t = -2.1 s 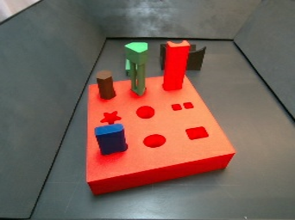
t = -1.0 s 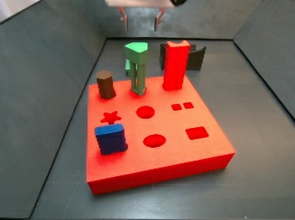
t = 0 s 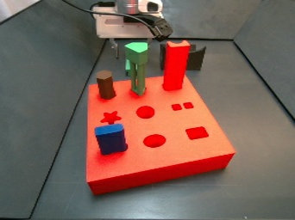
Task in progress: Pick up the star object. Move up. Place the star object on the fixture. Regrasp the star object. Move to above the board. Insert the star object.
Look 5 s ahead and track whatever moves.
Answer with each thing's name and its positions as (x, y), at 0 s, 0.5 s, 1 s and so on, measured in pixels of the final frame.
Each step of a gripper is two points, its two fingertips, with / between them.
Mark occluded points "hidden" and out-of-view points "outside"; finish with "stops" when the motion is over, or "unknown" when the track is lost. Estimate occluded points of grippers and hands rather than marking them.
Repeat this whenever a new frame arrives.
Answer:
green star peg: (132, 60) (130, 60) (128, 60) (128, 60) (130, 59) (129, 47) (129, 32) (127, 12) (128, 1) (139, 1) (153, 1)
gripper: (144, 56)/(120, 57) (140, 56)/(115, 57) (133, 56)/(123, 57) (134, 56)/(123, 56) (137, 56)/(126, 56) (136, 43)/(124, 43) (136, 30)/(124, 30) (135, 10)/(122, 11) (138, 1)/(124, 1) outside outside

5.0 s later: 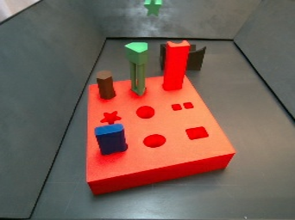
green star peg: (153, 1) (167, 1) (179, 0) (185, 0) (184, 19) (183, 38) (184, 45) (185, 50) stops
gripper: outside (174, 2)/(160, 2) (183, 2)/(169, 3) (191, 4)/(178, 4) (188, 28)/(176, 28) (187, 49)/(175, 49) (193, 53)/(171, 53) (198, 39)/(171, 39) (202, 20)/(173, 20) outside outside

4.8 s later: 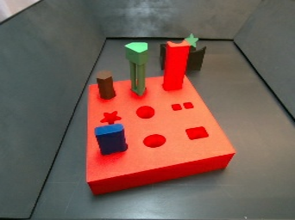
green star peg: (185, 50) (185, 50) (185, 50) (185, 50) (185, 50) (185, 50) (185, 50) (185, 50) (185, 50) (187, 36) (189, 20)
gripper: outside outside outside outside outside outside (208, 5)/(175, 4) (203, 29)/(173, 29) (201, 46)/(172, 46) (196, 38)/(182, 39) (202, 11)/(186, 13)

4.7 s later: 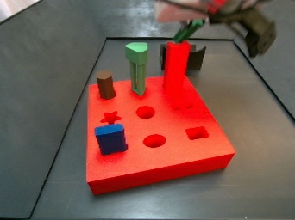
green star peg: (188, 31) (189, 12) (189, 0) hidden hidden (140, 1) (138, 2) (130, 16) (119, 38) (110, 54) (102, 70)
gripper: (198, 29)/(184, 30) outside/(188, 1) outside outside outside outside outside outside (129, 12)/(102, 10) (105, 51)/(83, 47) (105, 68)/(84, 63)

